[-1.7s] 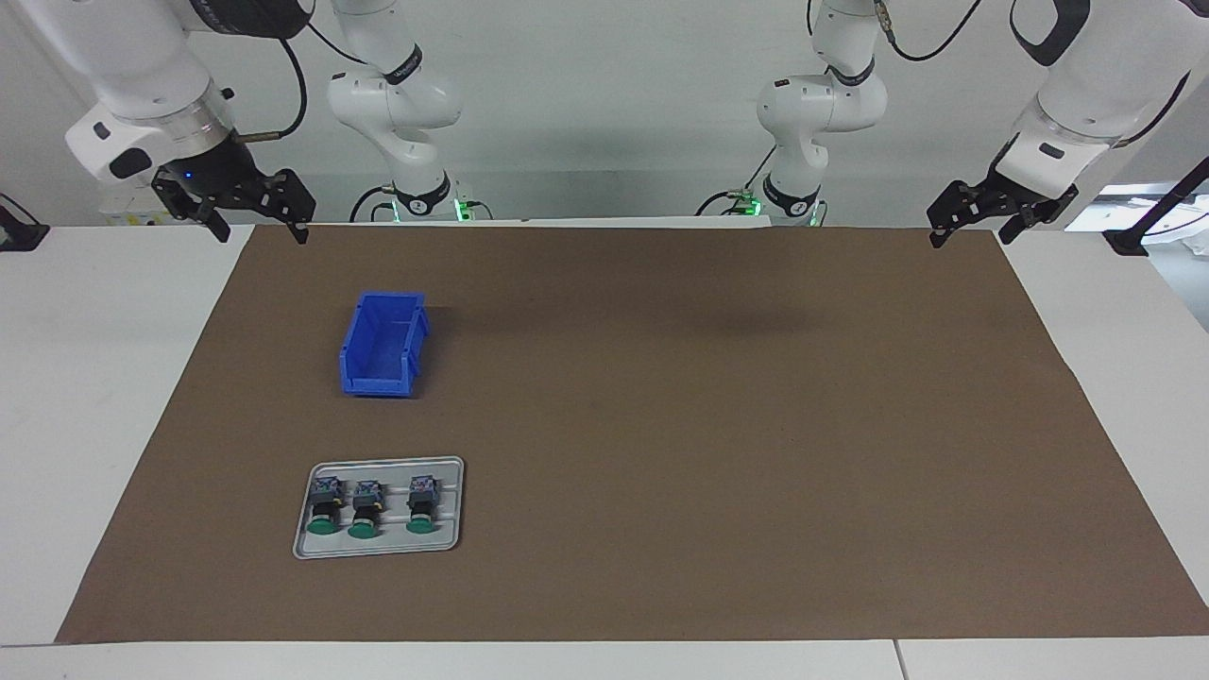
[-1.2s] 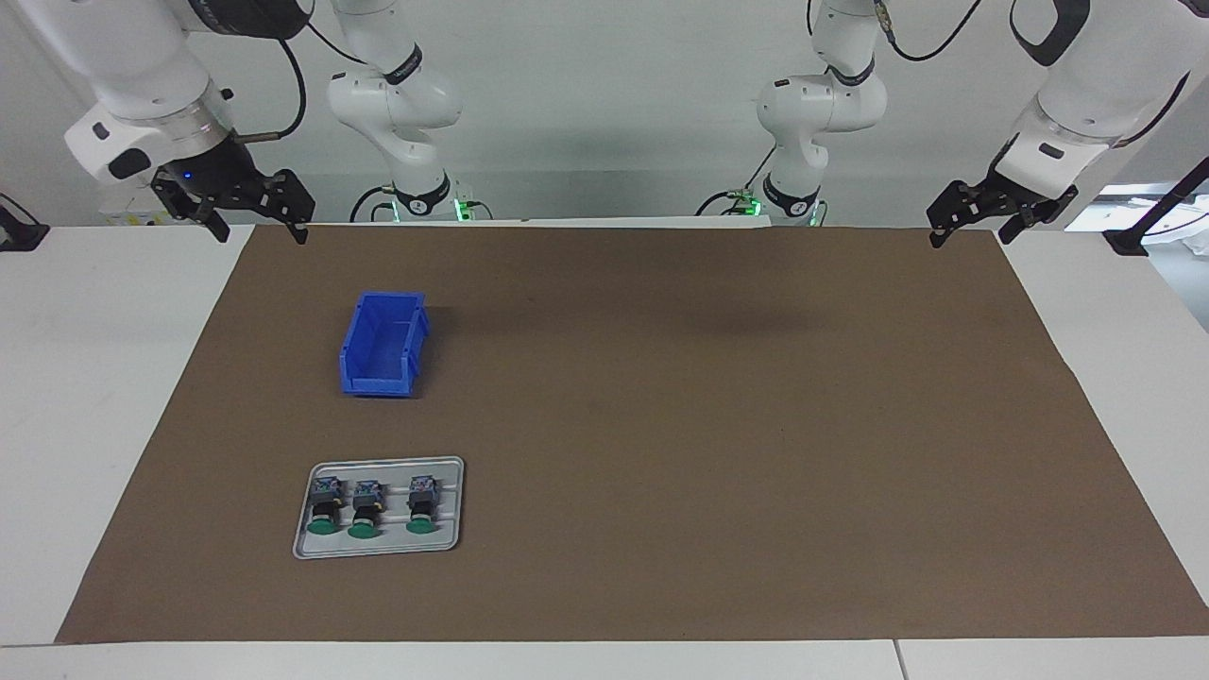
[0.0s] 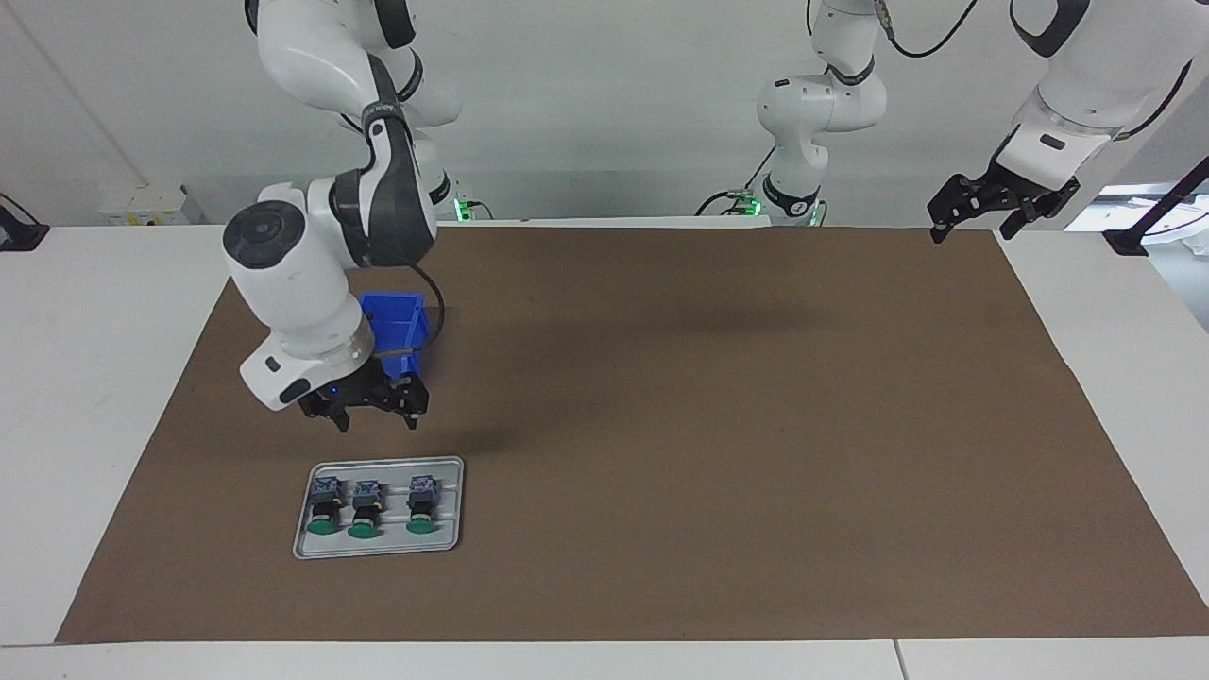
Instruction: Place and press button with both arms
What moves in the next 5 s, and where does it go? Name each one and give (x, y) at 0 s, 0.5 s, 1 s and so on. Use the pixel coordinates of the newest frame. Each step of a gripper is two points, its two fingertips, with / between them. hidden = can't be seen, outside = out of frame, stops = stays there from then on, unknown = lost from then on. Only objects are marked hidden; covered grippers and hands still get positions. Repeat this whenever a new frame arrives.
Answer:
green-capped push button: (421, 504) (421, 504) (421, 504) (421, 504) (425, 500) (449, 463) (528, 410) (583, 381) (592, 383) (590, 391) (593, 397)
robot's right gripper: (348, 426)/(410, 425) (380, 478)/(437, 478) (394, 503)/(449, 500) (397, 509)/(450, 505) (412, 503)/(437, 501) (430, 464)/(456, 464) (539, 390)/(561, 400) (587, 366)/(600, 385) (591, 375)/(594, 396) (589, 382)/(590, 403) (590, 374)/(595, 410)

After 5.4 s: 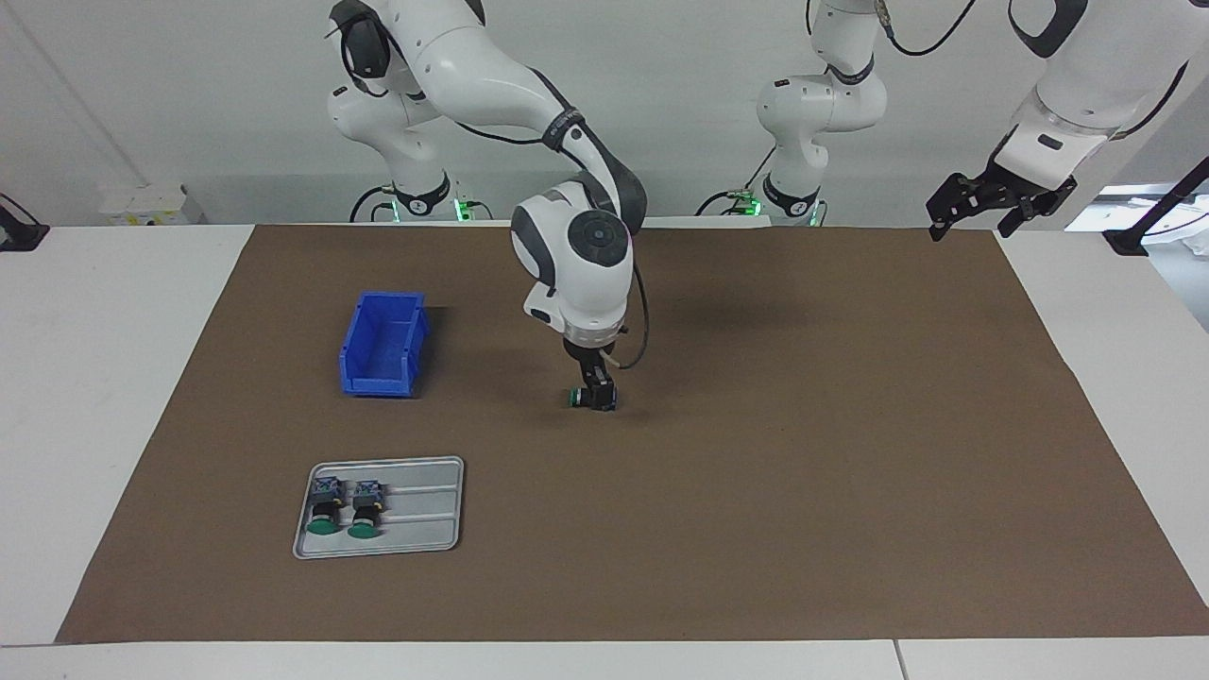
robot's left gripper: (939, 234)/(1003, 230) (913, 243)/(974, 233) (835, 273)/(881, 248) (740, 326)/(767, 286) (657, 377)/(678, 333) (612, 400)/(628, 354) (589, 413)/(599, 366) (579, 418)/(587, 372) (580, 418)/(585, 382) (582, 419)/(586, 385) (582, 412)/(584, 396)
robot's right gripper: (577, 358)/(594, 403) (439, 318)/(479, 356) (275, 268)/(340, 281) (233, 244)/(306, 246) (230, 244)/(302, 242) (241, 242)/(312, 239) stops

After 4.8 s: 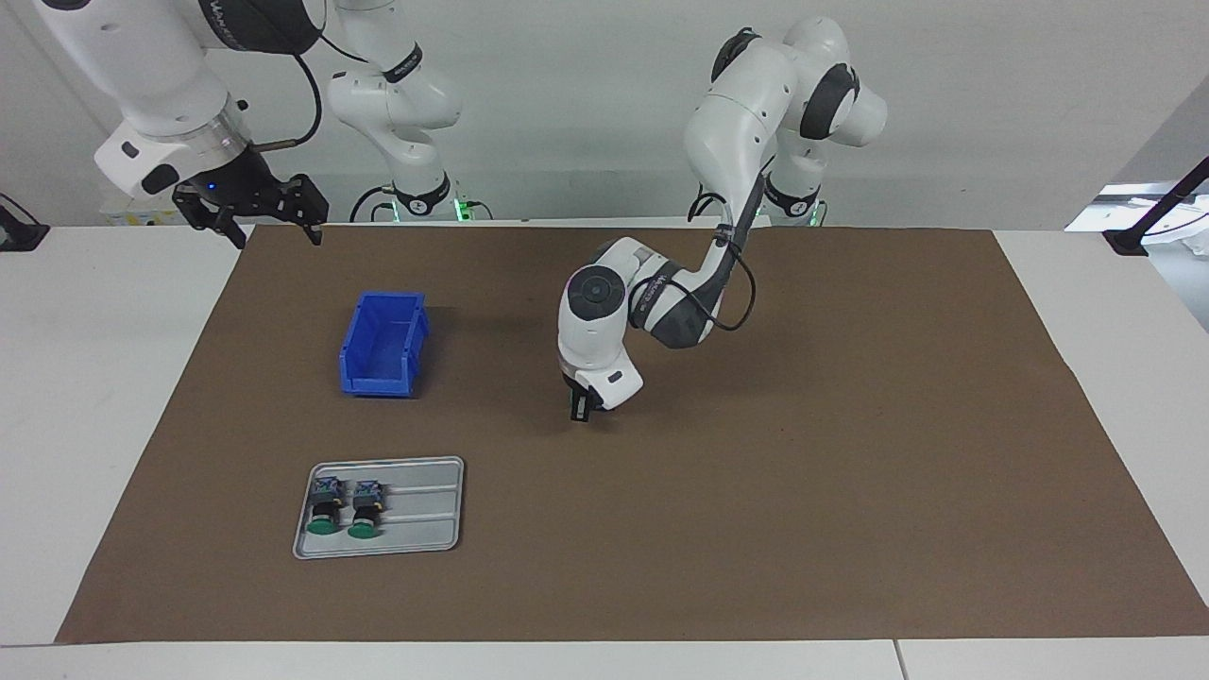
green-capped push button: (593, 397) (593, 398) (604, 394) (634, 382) (654, 378) (663, 377) (671, 380) (676, 385) (665, 388) (654, 387) (645, 385)
robot's left gripper: (582, 416)/(585, 391) (581, 412)/(583, 396) (591, 406)/(593, 389) (625, 391)/(628, 375) (640, 385)/(641, 369) (650, 385)/(652, 370) (662, 388)/(661, 373) (670, 395)/(666, 380) (656, 400)/(651, 385) (648, 396)/(643, 382) (637, 394)/(633, 380)

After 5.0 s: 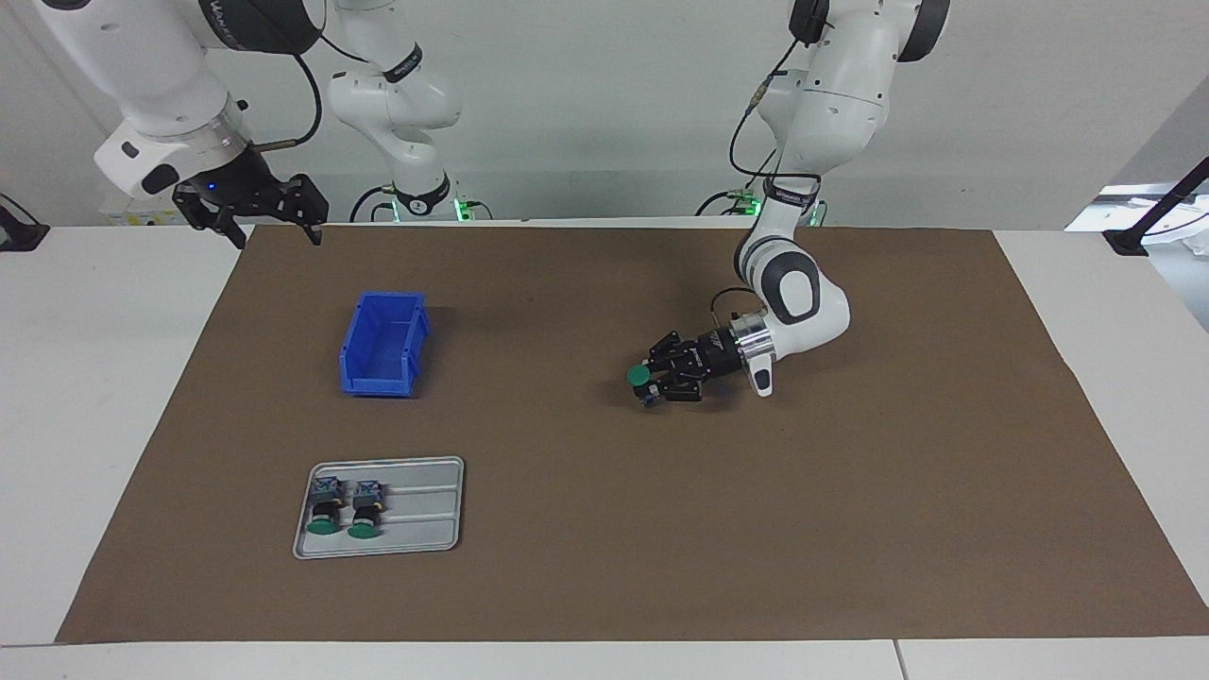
robot's left gripper: (637, 393)/(633, 380) (633, 391)/(629, 377) (630, 390)/(626, 376) (630, 390)/(626, 376) (631, 392)/(626, 375) (638, 399)/(629, 371) (650, 405)/(636, 366) (651, 401)/(637, 363) (647, 391)/(633, 353) (653, 377)/(638, 341) (680, 370)/(667, 335)

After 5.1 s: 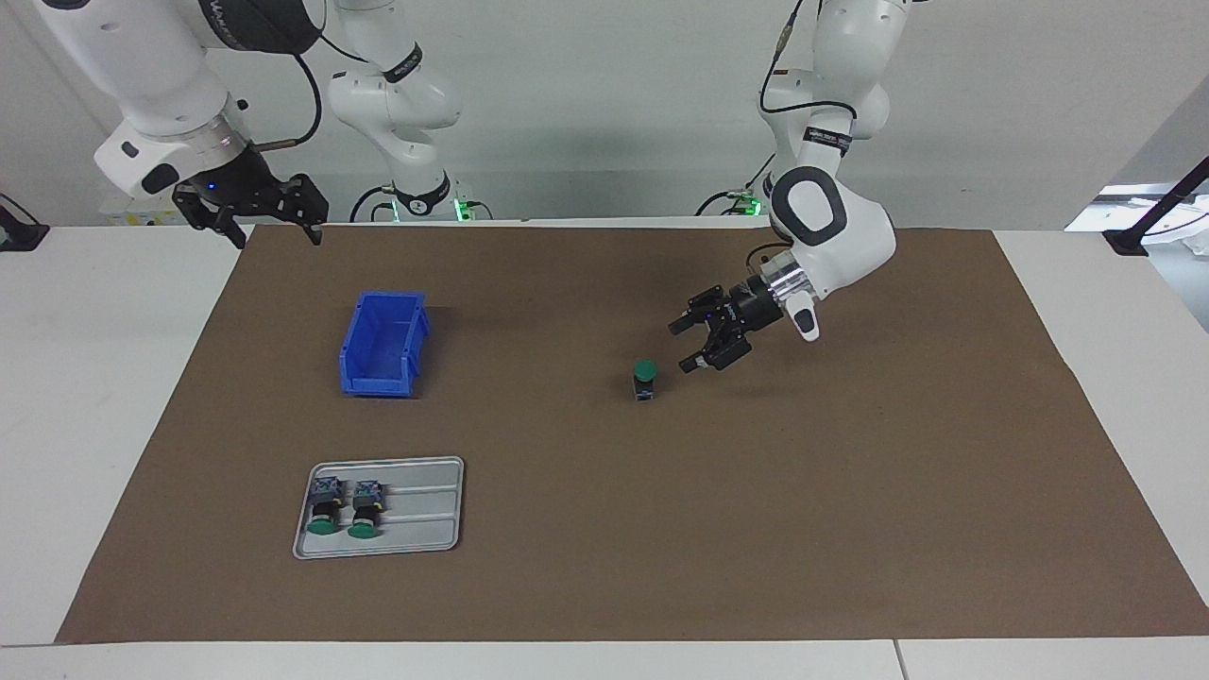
robot's left gripper: (685, 369)/(673, 334) (730, 354)/(732, 318) (739, 350)/(756, 319) (719, 347)/(755, 326) (710, 337)/(746, 325) (671, 349)/(684, 346) (655, 361)/(656, 361) (653, 368)/(653, 368) (651, 373)/(652, 373) stops

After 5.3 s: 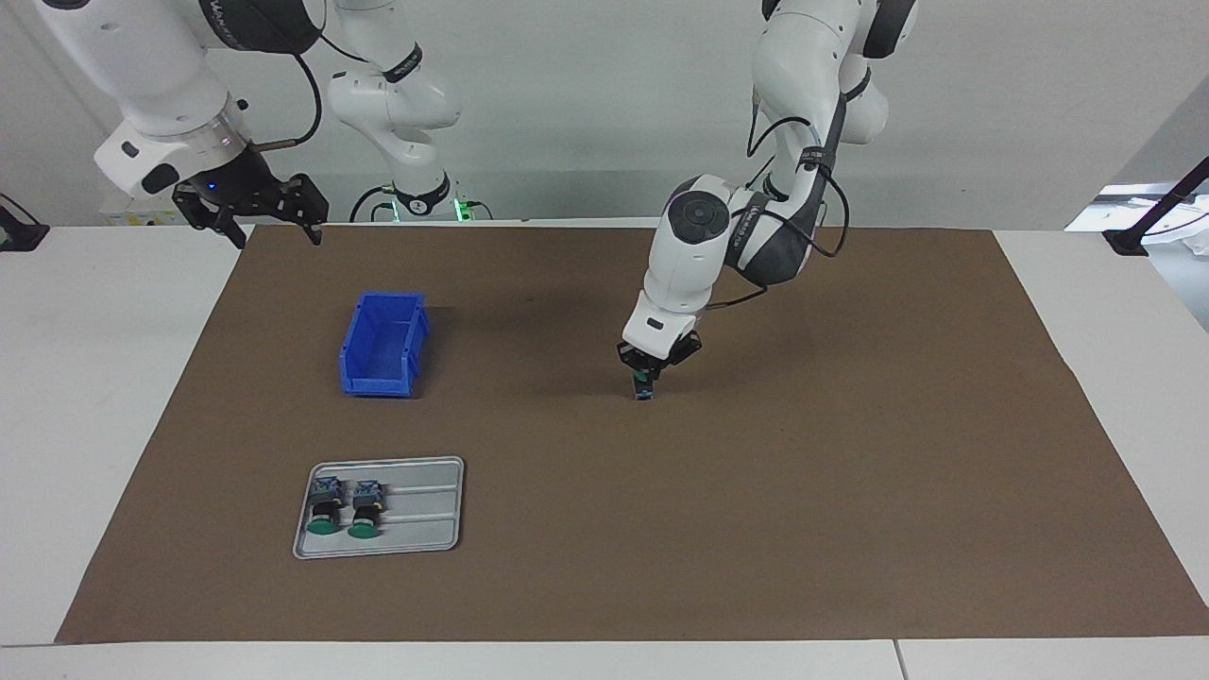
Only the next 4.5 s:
robot's left gripper: (650, 377)/(652, 376) (676, 374)/(711, 365) (760, 359)/(813, 347) (877, 320)/(931, 310) (934, 272)/(990, 263) (932, 262)/(988, 253) stops
robot's right gripper: (245, 242)/(315, 239) (245, 242)/(315, 239) (245, 242)/(315, 239) (248, 241)/(318, 238) (344, 255)/(412, 247) (566, 305)/(629, 304) (634, 374)/(690, 373) (627, 384)/(677, 376) (623, 386)/(665, 379) (636, 384)/(654, 381)

